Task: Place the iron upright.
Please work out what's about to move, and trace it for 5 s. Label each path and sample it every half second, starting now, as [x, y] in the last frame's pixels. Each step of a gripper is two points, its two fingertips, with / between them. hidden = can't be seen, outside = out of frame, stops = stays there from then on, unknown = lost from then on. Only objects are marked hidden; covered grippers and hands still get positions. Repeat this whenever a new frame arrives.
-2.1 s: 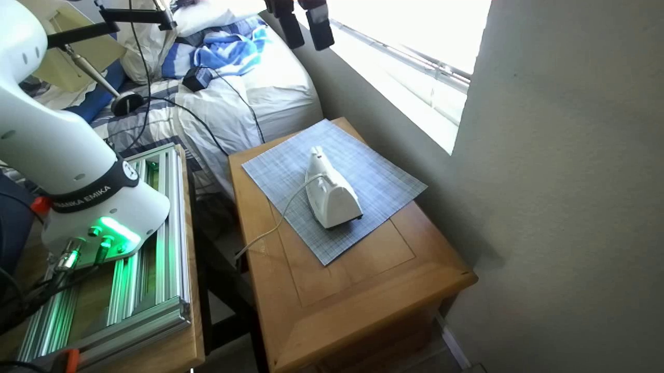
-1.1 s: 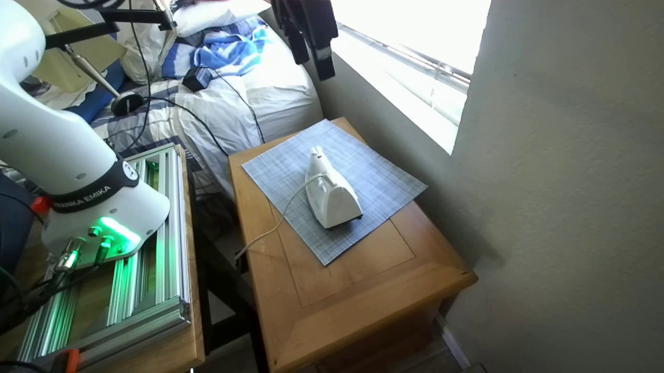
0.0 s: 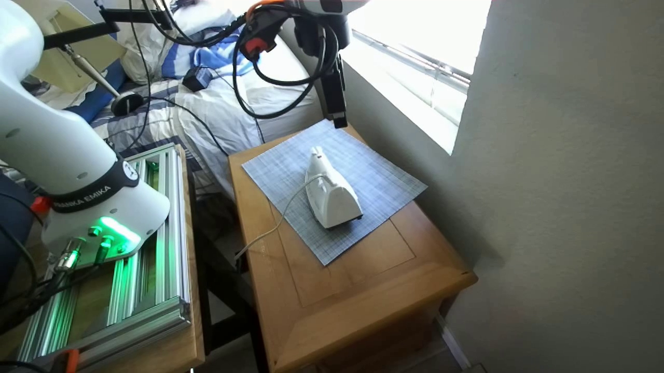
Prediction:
gripper: [342, 126]/[340, 99] [331, 123]/[333, 95] [308, 133]/[320, 108] [305, 152]/[322, 128] [300, 164]/[321, 141] [301, 165]/[325, 142] [308, 167]/[332, 145] [311, 172]/[335, 150] [313, 176]/[334, 157] [313, 176]/[331, 160] [319, 172]/[329, 163]

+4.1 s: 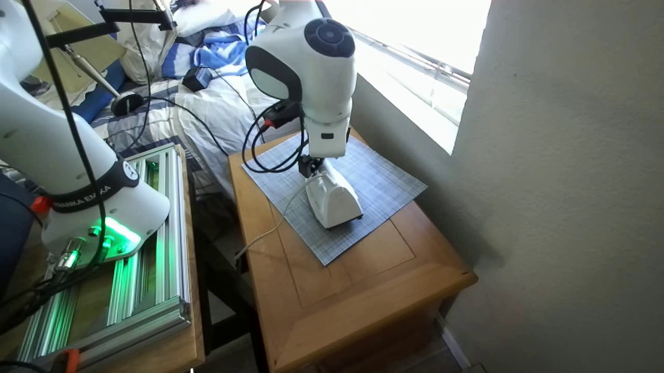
white clothes iron: [332, 190] [333, 189] [335, 188] [334, 184] [334, 177] [333, 169] [326, 160] [319, 152] [315, 147] [312, 139] [322, 130]
gripper: [313, 176]/[333, 158] [314, 176]/[331, 160] [320, 172]/[328, 164] [322, 171]/[323, 170] [328, 166]/[328, 166] [327, 152]/[327, 152] [317, 129]/[317, 129] [314, 134]/[314, 134] [313, 125]/[313, 125] [324, 127]/[324, 127] [329, 137]/[329, 137]

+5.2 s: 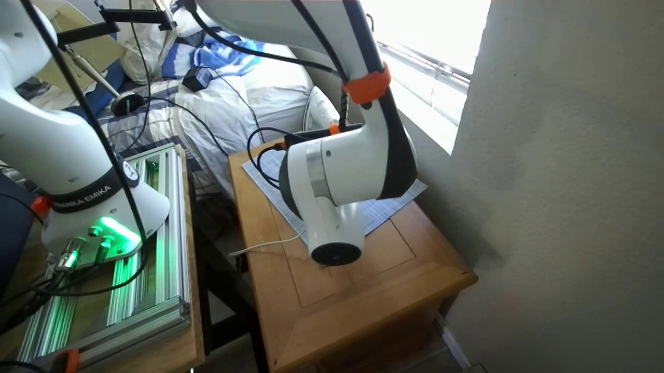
white clothes iron: [328, 127] [340, 127] [349, 129] [352, 131] [345, 135] [343, 139] [340, 142] [338, 146] [334, 150] [329, 153] [328, 153]
gripper: [333, 136]/[333, 136] [338, 128]/[338, 128] [333, 123]/[333, 123] [324, 124]/[324, 124] [314, 128]/[314, 128] [312, 133]/[312, 133] [312, 136]/[312, 136] [310, 139]/[310, 139] [305, 147]/[305, 147] [301, 153]/[301, 153] [300, 156]/[300, 156]

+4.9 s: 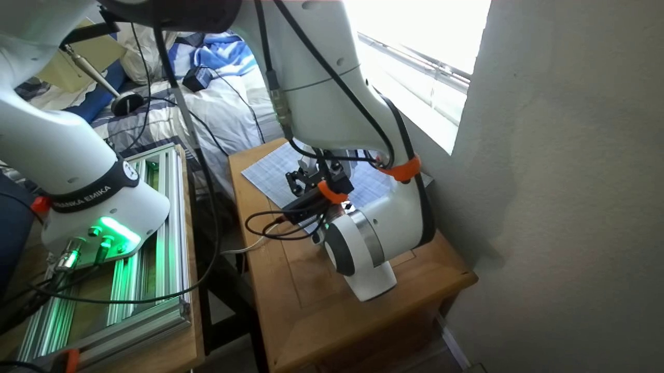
gripper: [300, 155]/[300, 155] [298, 159]/[299, 158] [291, 166]/[307, 156] [289, 172]/[311, 157] [289, 181]/[317, 161] [293, 184]/[319, 166] [300, 203]/[329, 183] [323, 203]/[354, 177] [333, 187]/[363, 153] [337, 179]/[366, 140] [338, 171]/[365, 128]

